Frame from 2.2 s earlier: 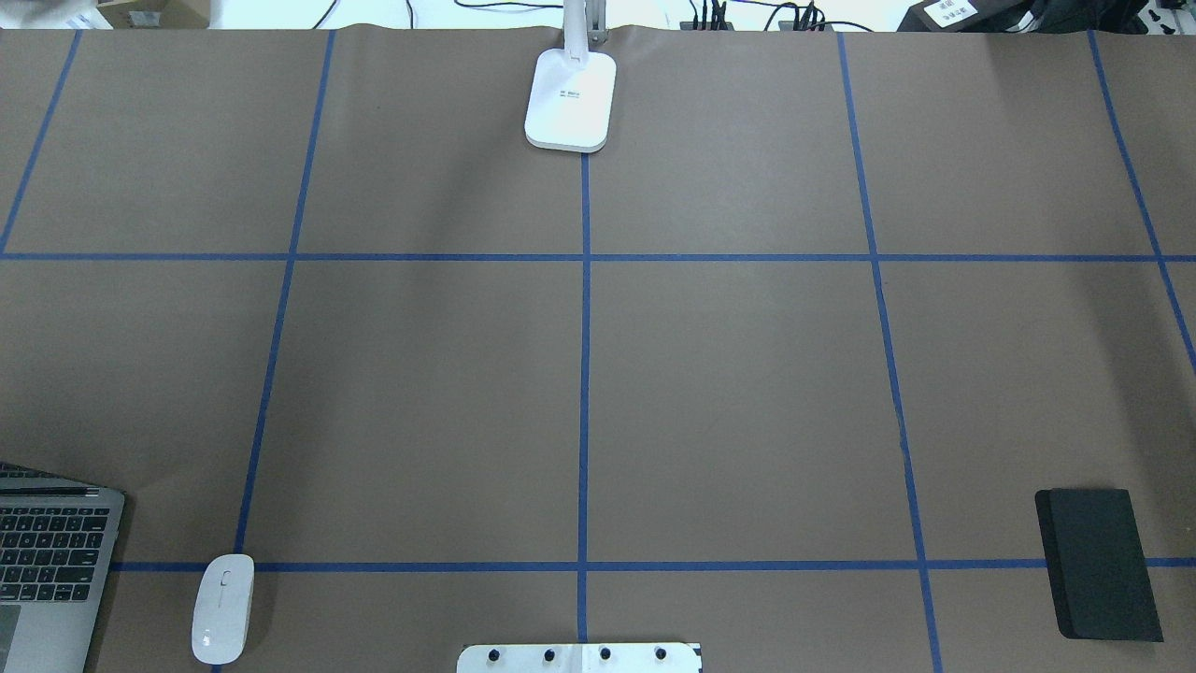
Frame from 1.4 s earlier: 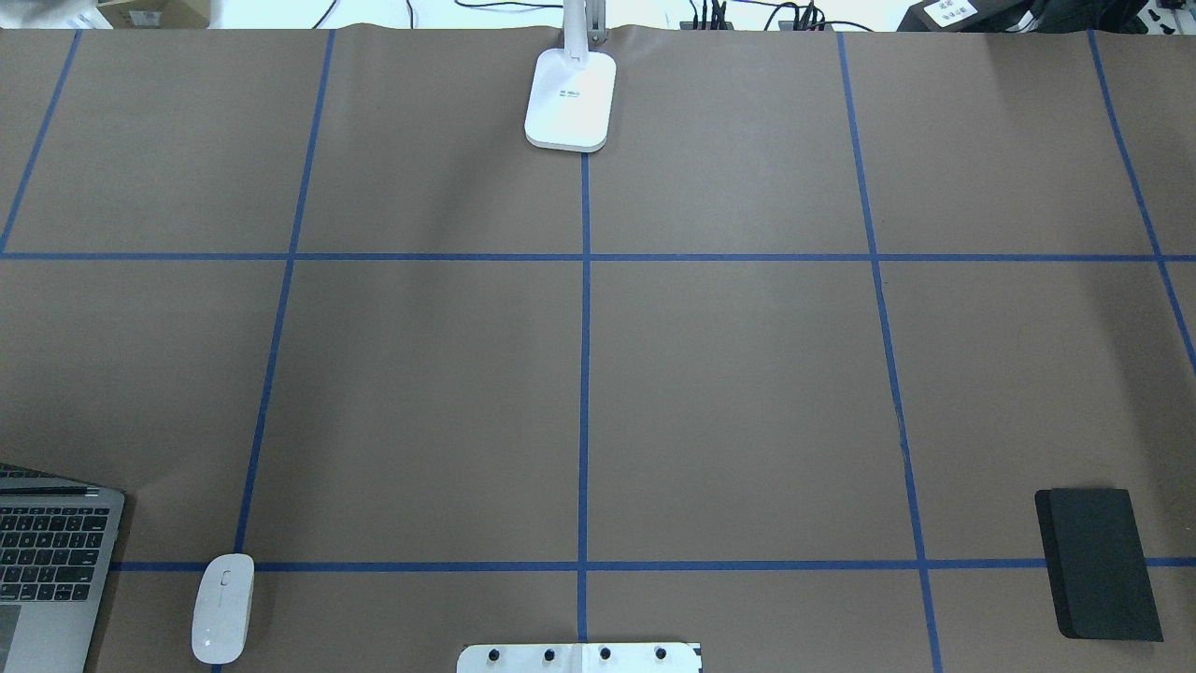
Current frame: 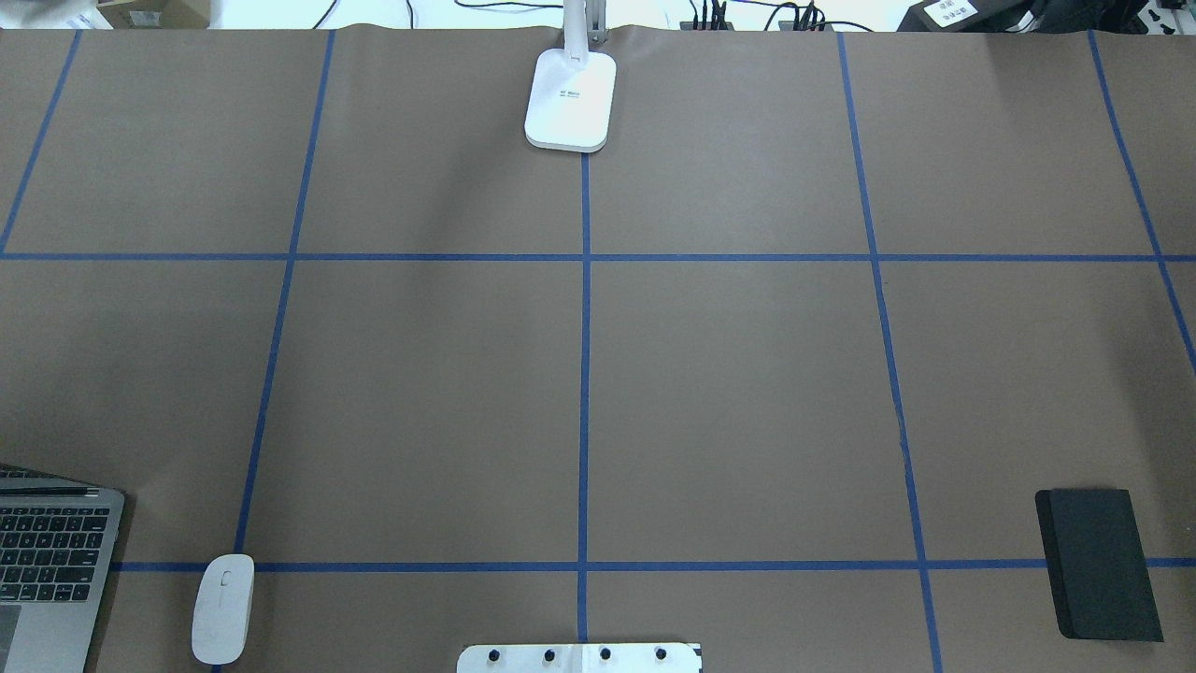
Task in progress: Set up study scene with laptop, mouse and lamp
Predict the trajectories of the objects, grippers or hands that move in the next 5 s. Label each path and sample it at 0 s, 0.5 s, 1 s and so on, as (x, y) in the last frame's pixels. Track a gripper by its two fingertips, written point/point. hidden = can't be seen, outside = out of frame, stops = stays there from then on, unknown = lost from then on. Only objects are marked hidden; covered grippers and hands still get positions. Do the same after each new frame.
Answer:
open grey laptop: (9, 566) (9, 566) (9, 566) (11, 560) (29, 529) (66, 475) (154, 363) (278, 314) (390, 282) (476, 252) (525, 219)
robot's left gripper: outside outside outside outside outside outside (11, 243)/(13, 238) (169, 202)/(171, 198) (330, 170)/(331, 166) (433, 141)/(433, 137) (501, 118)/(501, 113)

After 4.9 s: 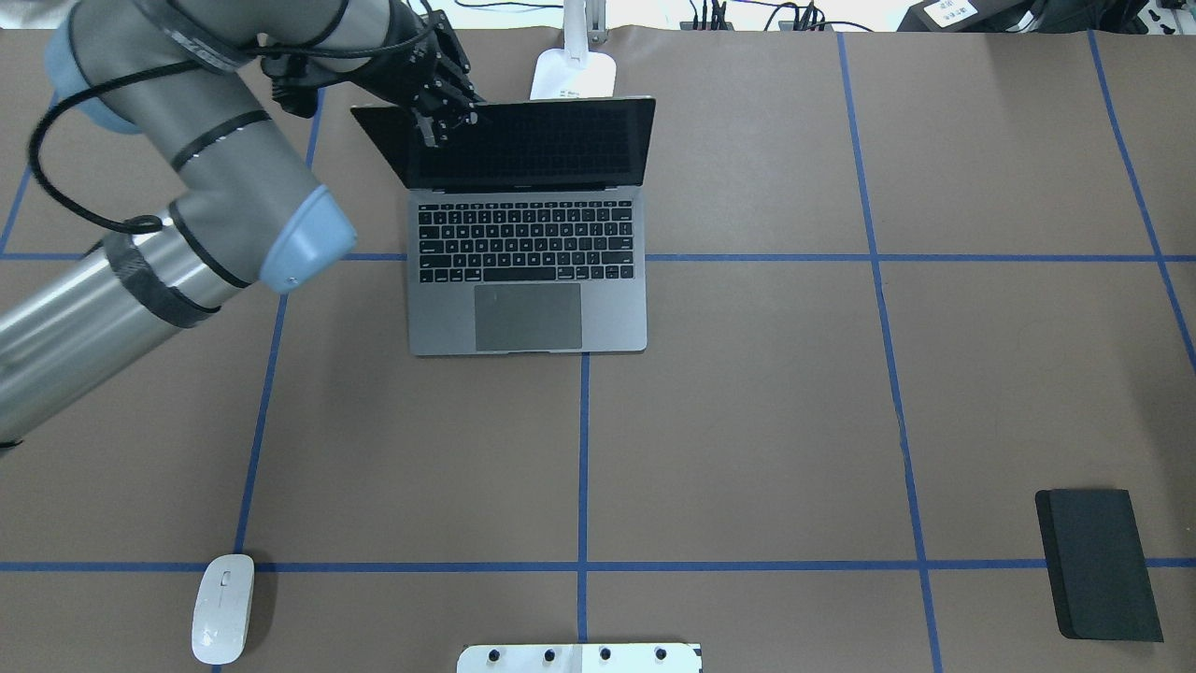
open grey laptop: (520, 222) (540, 207) stops
robot's left gripper: (486, 120)/(486, 115) (516, 115)/(516, 110) (517, 118)/(517, 113) (489, 142)/(492, 112) (390, 188)/(409, 105) (266, 241)/(312, 180) (116, 272)/(181, 243) (29, 283)/(90, 271) outside/(49, 293) outside/(34, 309) outside/(29, 310)
robot's right gripper: outside outside outside outside outside outside outside outside (1155, 507)/outside (1122, 530)/(1172, 538) (1101, 537)/(1150, 541)

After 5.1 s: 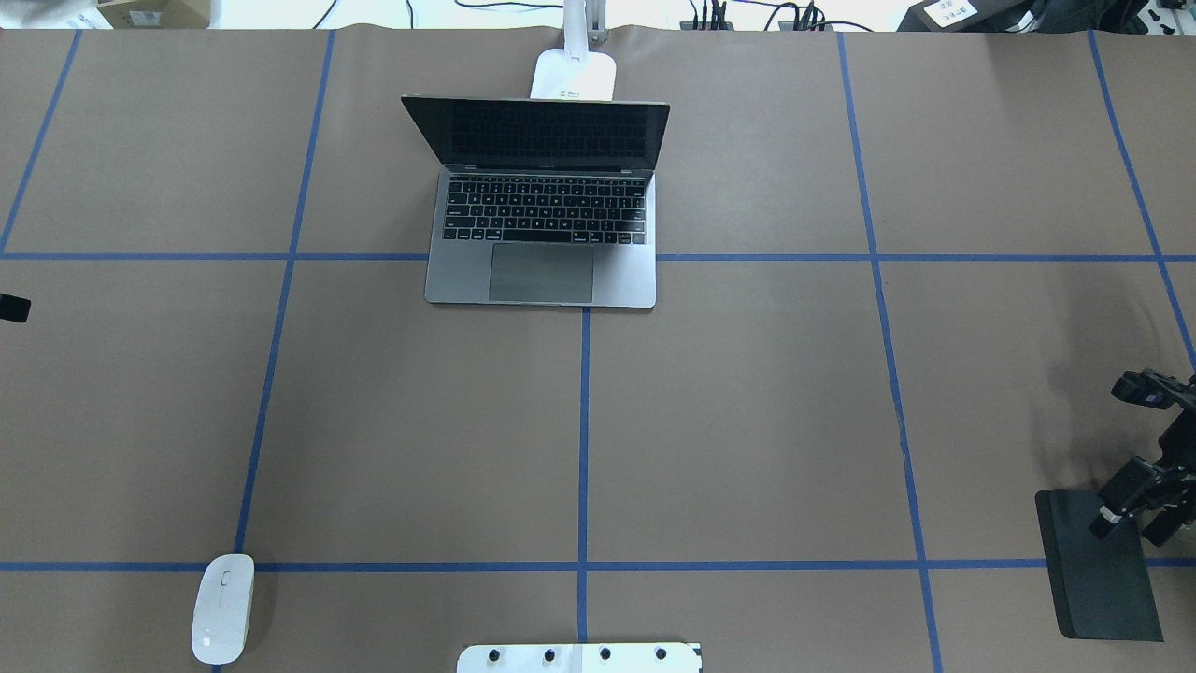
black mouse pad: (1099, 565) (1097, 565) (1089, 567) (1073, 566) (1045, 520) (970, 386) (875, 292) (824, 247) (798, 253) (777, 278) (761, 297)
robot's left gripper: outside/(25, 312) outside/(21, 314) outside/(21, 314) outside/(20, 314) outside/(7, 321) outside outside outside outside outside outside
robot's right gripper: (1098, 536)/(1148, 540) (1083, 524)/(1133, 529) (1084, 527)/(1122, 531) (1096, 529)/(1097, 530) (1074, 487)/(1075, 487) (995, 348)/(996, 348) (901, 250)/(902, 251) (844, 186)/(846, 187) (823, 170)/(825, 170) (808, 171)/(831, 171) (783, 170)/(871, 169)

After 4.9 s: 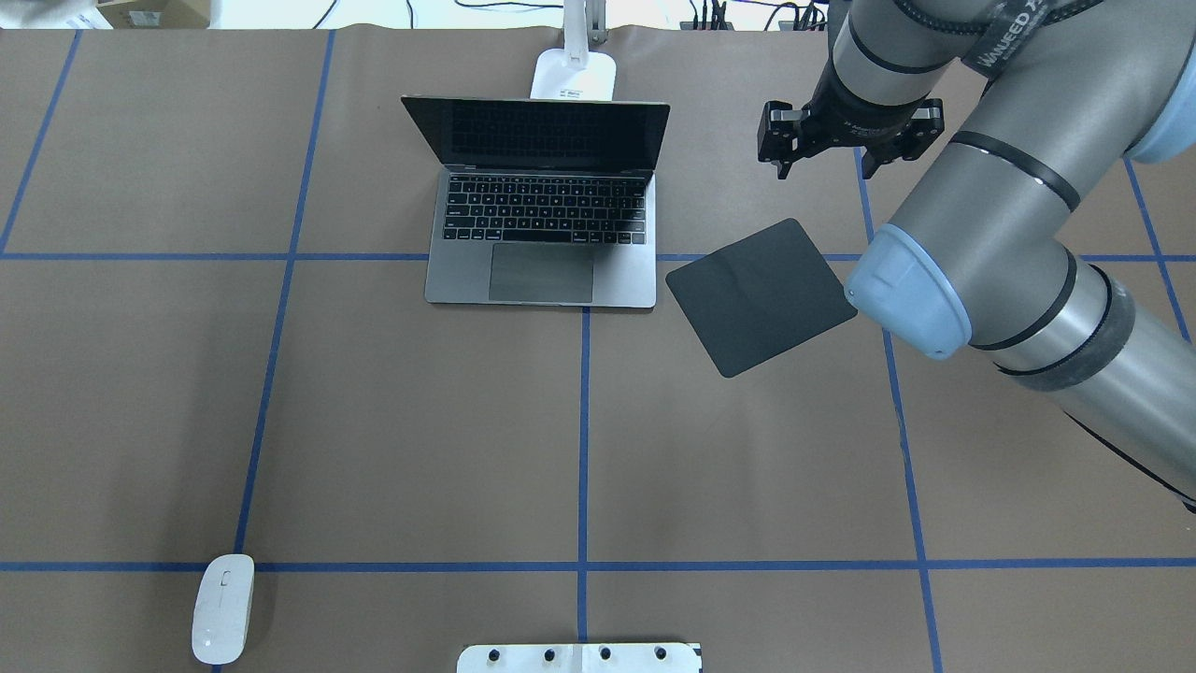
white computer mouse: (222, 608) (222, 608) (222, 608) (222, 608) (222, 608) (222, 608) (222, 608) (222, 608) (222, 608) (236, 595) (259, 574)
robot's left gripper: outside outside outside outside/(33, 388) (68, 479)/(144, 460) (134, 550)/(212, 534) (157, 592)/(236, 582) (174, 619)/(253, 612) (180, 621)/(256, 615) (194, 616)/(250, 612) (201, 611)/(253, 607)
robot's right gripper: (788, 170)/(860, 169) (812, 199)/(899, 193) (878, 261)/(959, 242) (925, 301)/(1006, 281) (988, 332)/(1067, 306) (1064, 322)/(1140, 289) (1117, 309)/(1186, 270) (1142, 300)/outside (1146, 297)/outside stops

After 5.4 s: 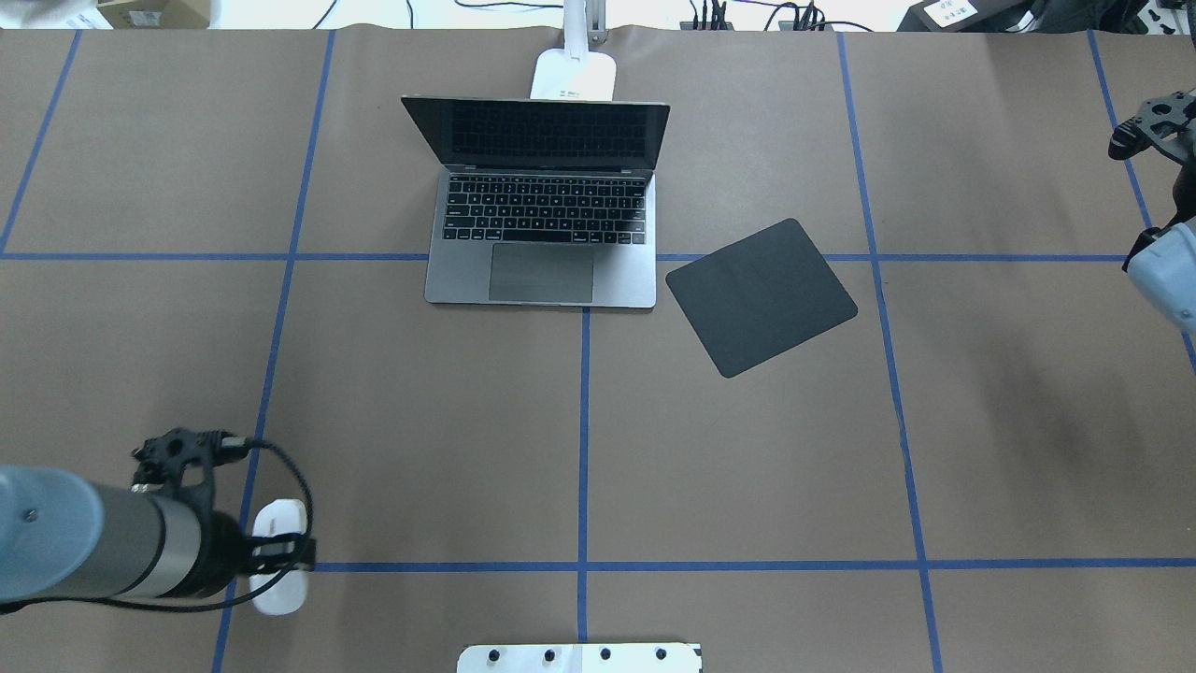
white computer mouse: (278, 557) (408, 464) (515, 389) (582, 345) (645, 303) (705, 278) (724, 301) (723, 319) stops
robot's left gripper: (255, 569)/(306, 563) (424, 453)/(473, 447) (483, 397)/(532, 391) (547, 352)/(597, 346) (616, 314)/(664, 306) (680, 279)/(727, 271) (703, 303)/(749, 297) (703, 334)/(748, 331) (696, 332)/(765, 327) (684, 296)/(758, 292) (586, 257)/(665, 253)
robot's right gripper: (1151, 288)/outside (1136, 285)/outside (1132, 277)/outside (1131, 272)/outside (1132, 272)/outside (1139, 275)/outside (1149, 272)/outside (1153, 268)/outside (1153, 263)/outside (1155, 252)/outside (1159, 246)/outside

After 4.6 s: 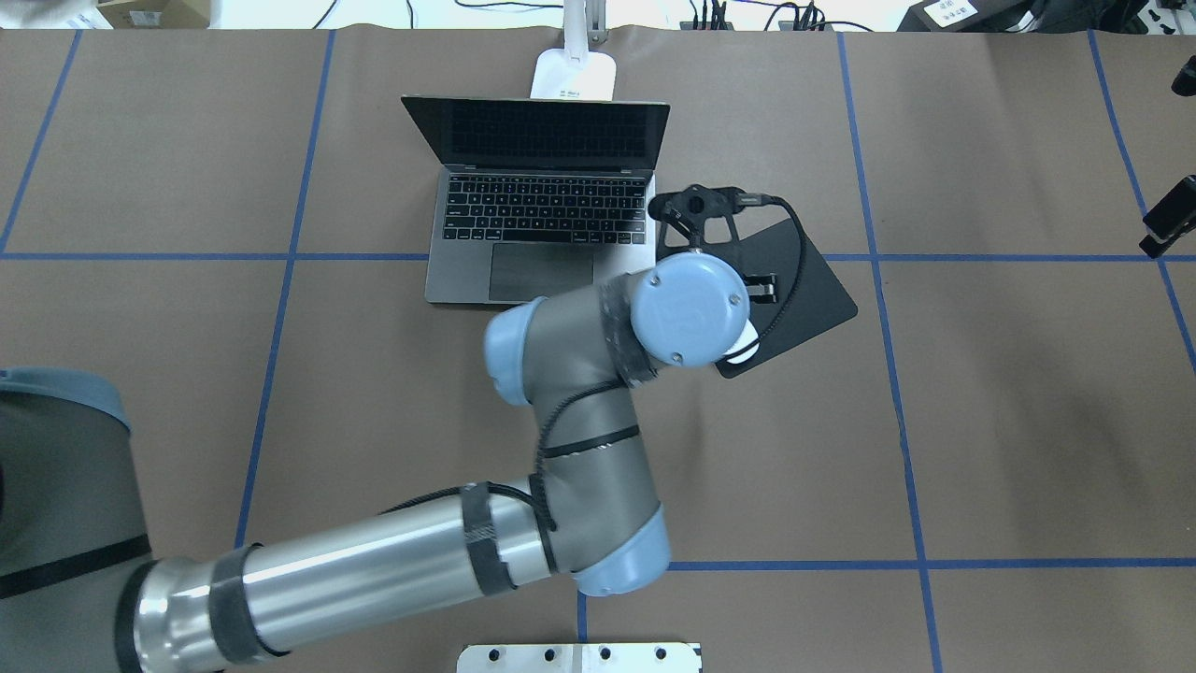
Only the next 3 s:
robot's left gripper: (668, 289)/(743, 285) (558, 246)/(635, 243) (412, 184)/(488, 187) (234, 152)/(308, 161) (26, 135)/(102, 147) outside outside
robot's right gripper: (1155, 250)/outside (1161, 245)/outside (1171, 242)/outside (1180, 231)/outside (1181, 197)/outside outside outside

